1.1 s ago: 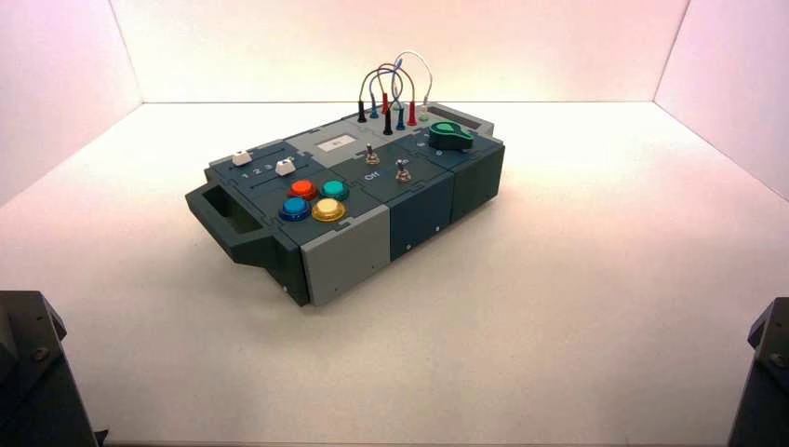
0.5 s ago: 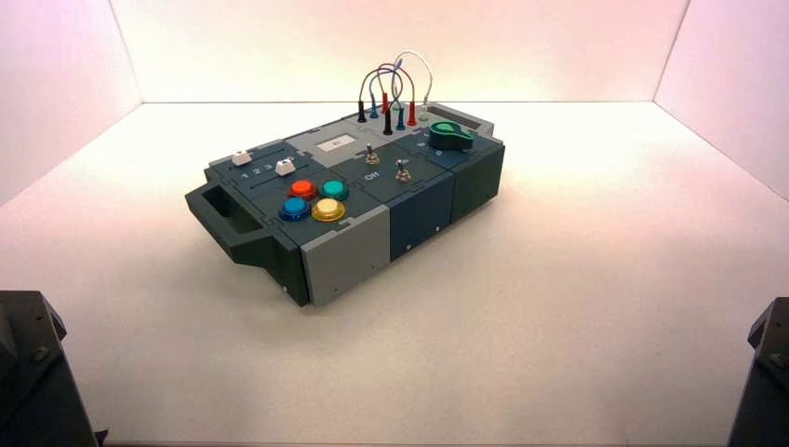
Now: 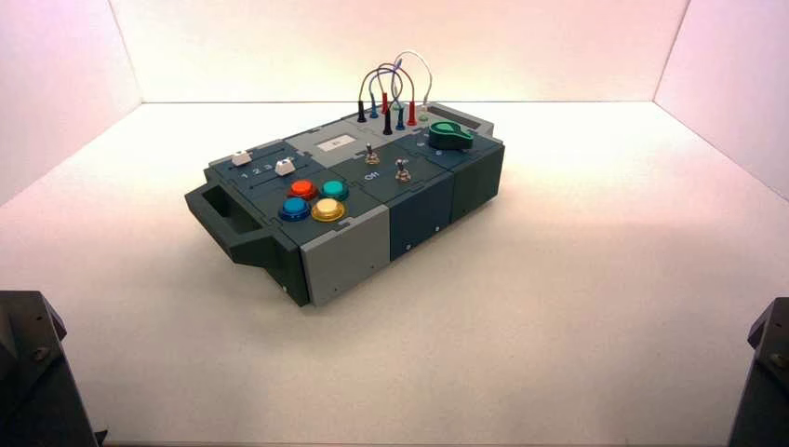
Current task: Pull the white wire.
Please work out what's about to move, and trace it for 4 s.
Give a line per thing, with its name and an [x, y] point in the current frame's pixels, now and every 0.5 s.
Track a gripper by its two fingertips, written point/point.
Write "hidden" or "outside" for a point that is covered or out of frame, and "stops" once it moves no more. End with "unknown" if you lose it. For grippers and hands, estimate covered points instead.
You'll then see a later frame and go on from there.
robot's right gripper: outside [478, 51]/[538, 48] [422, 71]/[471, 68] [411, 85]/[455, 82] [410, 96]/[450, 94] [418, 103]/[437, 102] [426, 101]/[431, 101] [425, 78]/[431, 78] [412, 73]/[451, 71]

